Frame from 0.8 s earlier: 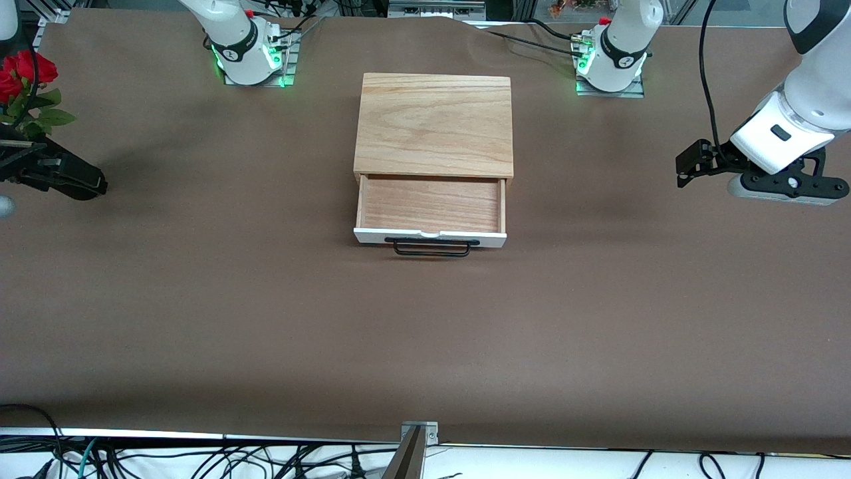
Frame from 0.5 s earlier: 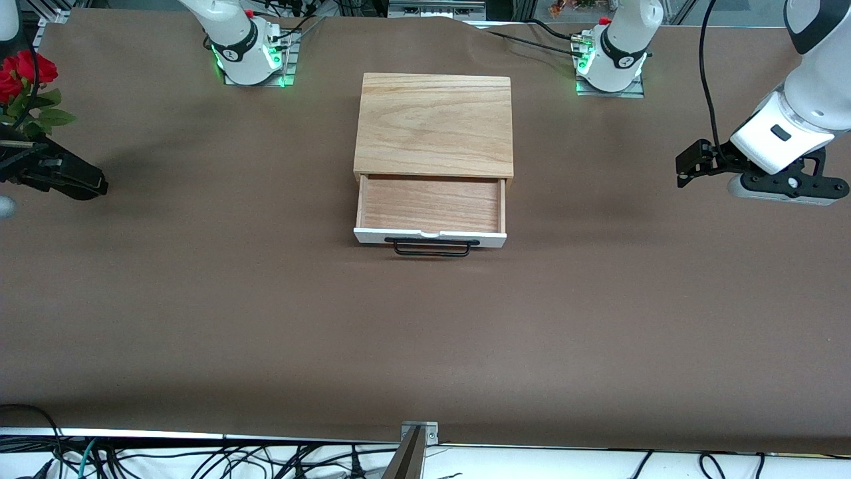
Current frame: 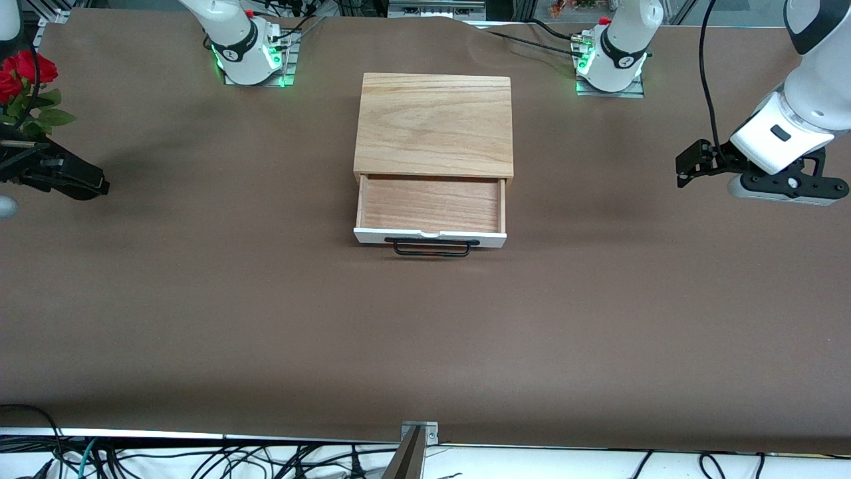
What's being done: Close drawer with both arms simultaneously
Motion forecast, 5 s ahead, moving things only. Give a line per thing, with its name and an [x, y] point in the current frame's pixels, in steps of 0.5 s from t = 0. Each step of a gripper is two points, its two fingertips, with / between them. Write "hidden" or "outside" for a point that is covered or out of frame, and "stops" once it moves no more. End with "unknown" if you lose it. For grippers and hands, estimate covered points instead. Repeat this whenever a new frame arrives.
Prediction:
robot's left gripper: [681, 183]/[735, 188] [681, 183]/[735, 188] [681, 183]/[735, 188] [672, 183]/[726, 189] [602, 202]/[650, 210] [559, 218]/[604, 223] [508, 250]/[550, 256] [468, 246]/[506, 255] [460, 243]/[498, 252] [459, 241]/[497, 251] [456, 230]/[493, 239]
robot's right gripper: [53, 187]/[105, 190] [53, 188]/[105, 190] [53, 188]/[105, 190] [53, 188]/[105, 191] [56, 191]/[108, 193] [131, 218]/[181, 212] [259, 260]/[302, 246] [325, 269]/[362, 254] [358, 259]/[393, 243] [370, 254]/[404, 239] [377, 242]/[411, 228]

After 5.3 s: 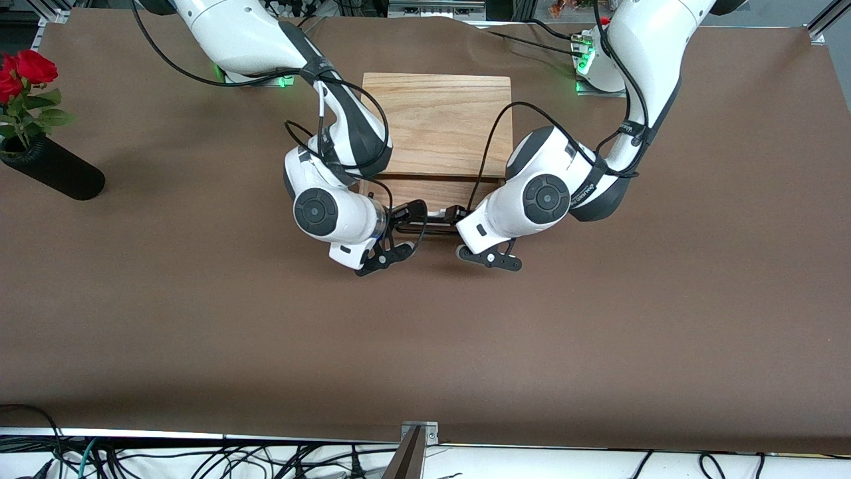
white-fronted wooden drawer: [431, 186] [432, 169] [433, 156] stops
robot's left gripper: [453, 220]/[489, 229] [457, 205]/[493, 213] [464, 193]/[500, 202] [467, 187]/[503, 196] [468, 189]/[504, 198] [508, 222]/[548, 228] [604, 248]/[651, 247] [680, 213]/[736, 215] [680, 174]/[736, 180] stops
robot's right gripper: [380, 233]/[414, 218] [385, 218]/[418, 203] [382, 205]/[415, 189] [381, 197]/[413, 181] [379, 198]/[412, 182] [371, 223]/[406, 207] [271, 266]/[313, 258] [176, 269]/[222, 270] [87, 251]/[139, 255] [57, 206]/[114, 210] [62, 197]/[118, 196]

